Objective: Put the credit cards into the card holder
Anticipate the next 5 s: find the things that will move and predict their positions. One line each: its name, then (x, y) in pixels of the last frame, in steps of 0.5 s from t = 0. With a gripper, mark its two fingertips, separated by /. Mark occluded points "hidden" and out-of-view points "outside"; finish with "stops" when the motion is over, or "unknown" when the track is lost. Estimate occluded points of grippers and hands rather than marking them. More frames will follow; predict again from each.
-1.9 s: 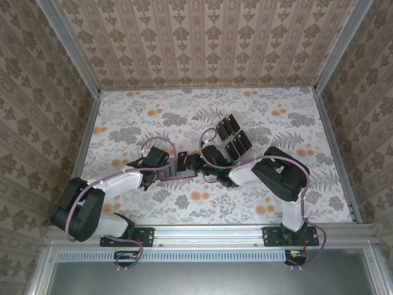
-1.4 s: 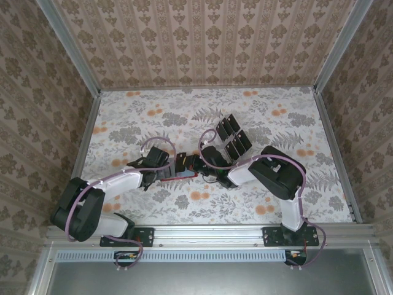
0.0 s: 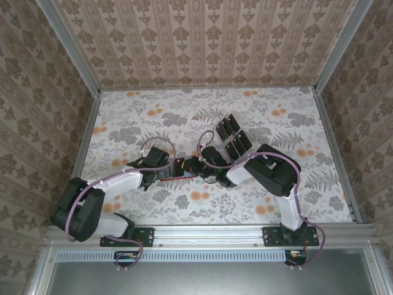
black credit card: (179, 167) (177, 167) (175, 167) (174, 168) (173, 168) (172, 168) (171, 168) (171, 168) (170, 168) (168, 169) (171, 168)
robot's left gripper: (142, 172)/(163, 169) (142, 172)/(163, 169) (135, 171)/(156, 166) (135, 176)/(156, 170) (137, 177)/(157, 171) (137, 177)/(157, 171) (136, 174)/(157, 167) (136, 177)/(156, 171) stops
robot's right gripper: (183, 166)/(183, 166) (179, 166)/(179, 166) (177, 166)/(182, 167) (180, 167)/(182, 167) (179, 166)/(179, 166) (174, 167)/(174, 167) (178, 166)/(178, 166) (177, 164)/(179, 164) (176, 166)/(179, 166) (172, 167)/(173, 167) (168, 167)/(178, 167)

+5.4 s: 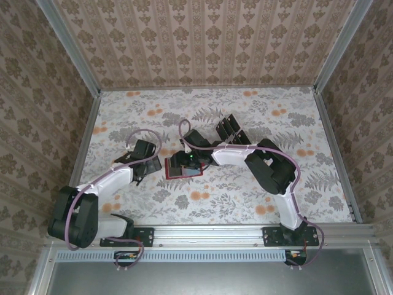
robot's left gripper: (132, 171)/(153, 163) (135, 172)/(156, 164) (138, 172)/(158, 166) (139, 172)/(159, 166) (139, 172)/(160, 166) (141, 169)/(162, 163) (144, 172)/(165, 166) (145, 172)/(166, 167) (148, 169)/(168, 165) (154, 172)/(174, 170) (154, 171)/(175, 169)
robot's right gripper: (173, 165)/(182, 165) (175, 163)/(183, 164) (177, 167)/(183, 167) (177, 170)/(183, 170) (176, 171)/(181, 171) (175, 158)/(184, 156) (186, 160)/(195, 157) (187, 163)/(196, 160) (182, 162)/(191, 161) (179, 159)/(188, 160) (184, 159)/(193, 160)

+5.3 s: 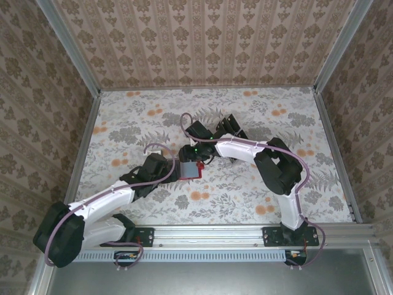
robot's left gripper: (154, 171)/(175, 169) (154, 171)/(175, 169) (158, 171)/(178, 170) (160, 170)/(181, 171) (157, 171)/(178, 171) (157, 171)/(178, 171) (157, 172)/(178, 171) (156, 171)/(177, 170) (146, 168)/(168, 165) (143, 172)/(164, 168) (141, 172)/(162, 168)
robot's right gripper: (182, 158)/(192, 157) (179, 161)/(188, 161) (176, 161)/(186, 162) (176, 161)/(185, 162) (180, 160)/(190, 161) (181, 161)/(191, 162) (182, 164)/(192, 165) (178, 161)/(187, 163) (167, 156)/(177, 158) (160, 162)/(169, 163) (180, 140)/(190, 139)

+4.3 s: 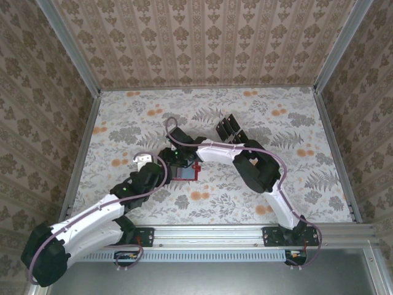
black credit card: hidden hidden (232, 151) (231, 151) (228, 150) (228, 150) (227, 149) (220, 151) (208, 153) (195, 156) (193, 159)
robot's left gripper: (143, 172)/(165, 168) (143, 173)/(164, 168) (141, 165)/(162, 160) (144, 165)/(166, 162) (145, 165)/(166, 162) (146, 165)/(167, 161) (146, 164)/(167, 161) (145, 164)/(166, 161) (137, 172)/(158, 167) (140, 177)/(160, 172) (141, 175)/(162, 170)
robot's right gripper: (161, 162)/(170, 163) (165, 155)/(175, 156) (210, 142)/(220, 139) (229, 150)/(237, 145) (231, 152)/(238, 149) (231, 151)/(236, 149) (233, 150)/(235, 149) (231, 145)/(231, 145) (211, 143)/(211, 143) (196, 152)/(196, 152) (196, 158)/(196, 158)

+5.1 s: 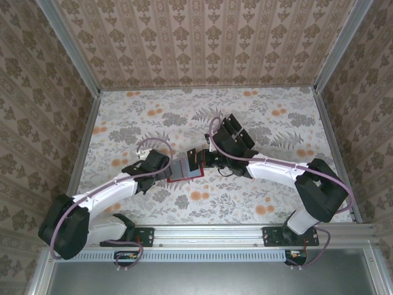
black credit card: (193, 159) (192, 160) (191, 162) (190, 162) (189, 162) (188, 164) (188, 163) (188, 163) (187, 163) (187, 164) (186, 166)
robot's left gripper: (142, 173)/(164, 167) (149, 172)/(170, 167) (148, 176)/(169, 173) (145, 179)/(166, 175) stops
robot's right gripper: (196, 158)/(196, 158) (196, 158)/(196, 158) (195, 160)/(195, 160) (194, 161)/(194, 161) (193, 162)/(193, 162) (191, 163)/(191, 163) (192, 163)/(192, 163) (191, 163)/(191, 163) (192, 162)/(192, 162) (191, 163)/(191, 163) (190, 166)/(190, 166)

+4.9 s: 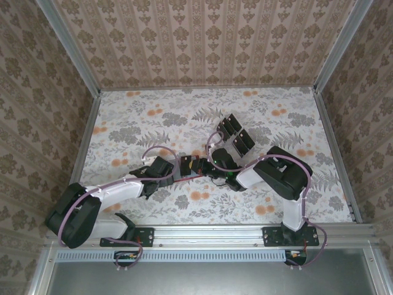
black credit card: (186, 166) (184, 168) (183, 168) stops
robot's left gripper: (145, 179)/(166, 175) (145, 179)/(166, 175) (145, 179)/(166, 175) (145, 179)/(166, 175) (140, 173)/(161, 168) (139, 174)/(160, 168) (141, 175)/(162, 170) stops

